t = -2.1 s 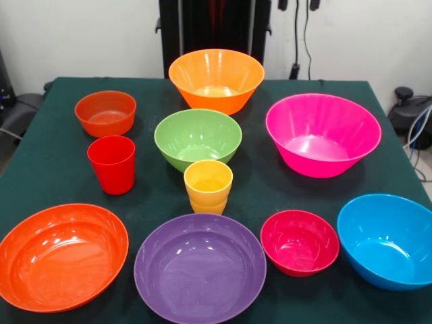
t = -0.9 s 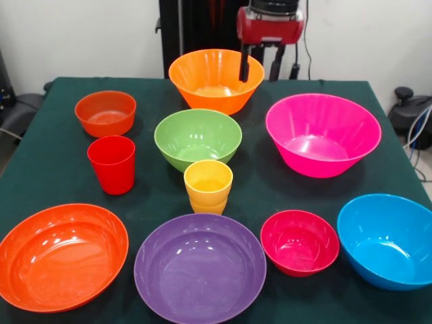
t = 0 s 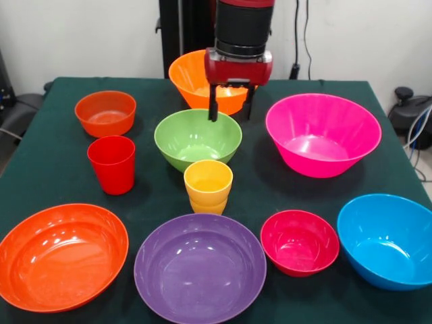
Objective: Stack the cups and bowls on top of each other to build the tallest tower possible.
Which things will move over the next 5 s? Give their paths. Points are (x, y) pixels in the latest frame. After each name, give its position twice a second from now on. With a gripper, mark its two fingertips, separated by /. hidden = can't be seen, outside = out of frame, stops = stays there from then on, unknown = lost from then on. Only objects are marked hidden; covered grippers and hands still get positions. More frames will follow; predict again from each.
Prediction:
yellow cup: (209, 188) (209, 188) (209, 188) (209, 188) (209, 188) (211, 187) (213, 184) (210, 179) (209, 174) (206, 173) (203, 165)
green bowl: (198, 141) (198, 141) (198, 141) (198, 141) (198, 141) (198, 141) (197, 140) (194, 134) stops
gripper: (245, 120)/(221, 120) (226, 124)/(202, 123) (236, 130)/(212, 130) (250, 140)/(224, 140) (259, 151)/(233, 152) (252, 165)/(228, 165) (245, 166)/(222, 167) (236, 169)/(214, 170) (226, 172)/(223, 172) (224, 172)/(223, 172) (223, 166)/(222, 166)

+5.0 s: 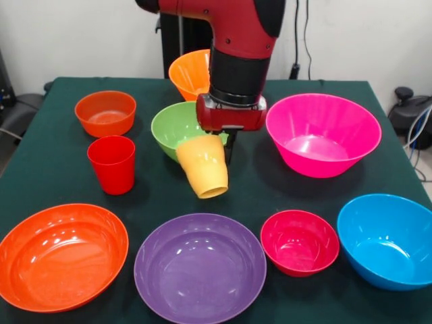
yellow cup: (203, 165) (187, 159) (167, 153) (153, 130) (133, 101) (117, 92) (113, 102) (121, 123) (121, 126) (118, 121) (116, 119)
gripper: (223, 165)/(222, 165) (210, 160)/(209, 160) (190, 160)/(189, 160) (176, 126)/(175, 126) (154, 94)/(153, 94) (135, 87)/(134, 87) (134, 95)/(133, 95) (142, 116)/(141, 116) (141, 118)/(140, 118) (137, 114)/(136, 114) (136, 113)/(136, 113)

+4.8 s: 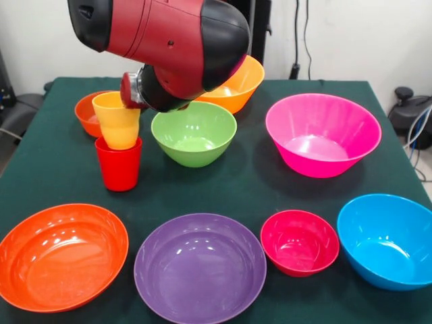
yellow cup: (117, 119) (114, 120) (106, 122) (102, 130) (101, 132) (101, 129) (100, 125) (101, 119) (100, 117) (99, 118) (103, 120)
gripper: (137, 112)/(136, 112) (136, 112)/(135, 112) (127, 114)/(127, 114) (122, 125)/(121, 125) (122, 126)/(121, 126) (121, 123)/(120, 123) (121, 119)/(121, 119) (121, 114)/(120, 114) (123, 110)/(122, 110) (120, 111)/(119, 111) (124, 114)/(124, 114)

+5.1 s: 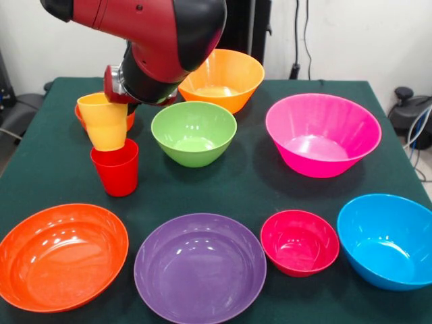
yellow cup: (104, 121) (107, 120) (111, 122) (115, 122) (123, 121) (127, 140) (126, 140) (121, 141) (117, 142) stops
red cup: (116, 167) (116, 167) (116, 167) (117, 166) (124, 162) (129, 150) (127, 150) (123, 150) (119, 151) stops
gripper: (125, 114)/(125, 114) (128, 113)/(128, 113) (132, 115)/(131, 115) (136, 115)/(135, 115) (142, 111)/(139, 111) (152, 110)/(129, 110) (150, 107)/(127, 106) (148, 108)/(124, 107) (148, 108)/(124, 107) (145, 106)/(121, 105) (138, 97)/(114, 96)

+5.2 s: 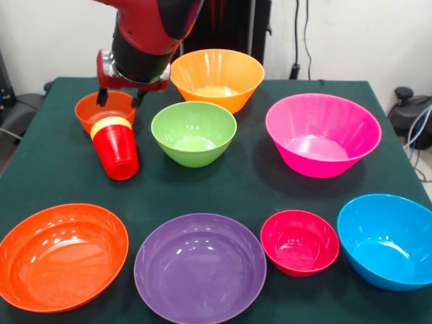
gripper: (136, 101)/(111, 100) (132, 130)/(107, 130) (133, 109)/(109, 106) (136, 79)/(112, 76) (120, 87)/(97, 82) (87, 87)/(67, 81) (111, 90)/(92, 87) (138, 92)/(120, 90) (161, 97)/(143, 97) (175, 97)/(158, 99) (163, 90)/(146, 92)

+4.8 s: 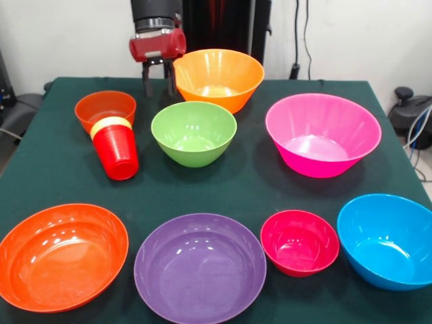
small red-orange bowl: (105, 114) (105, 114) (105, 114) (105, 114) (101, 115) (99, 116) (96, 118) (92, 120) stops
gripper: (170, 94)/(153, 96) (151, 84)/(134, 86) (158, 84)/(141, 87) (158, 97)/(141, 100) (153, 101)/(136, 105) (152, 102)/(135, 106) (151, 104)/(134, 108) (146, 101)/(129, 104) (138, 94)/(120, 97) (138, 94)/(120, 97) (146, 99)/(129, 103)

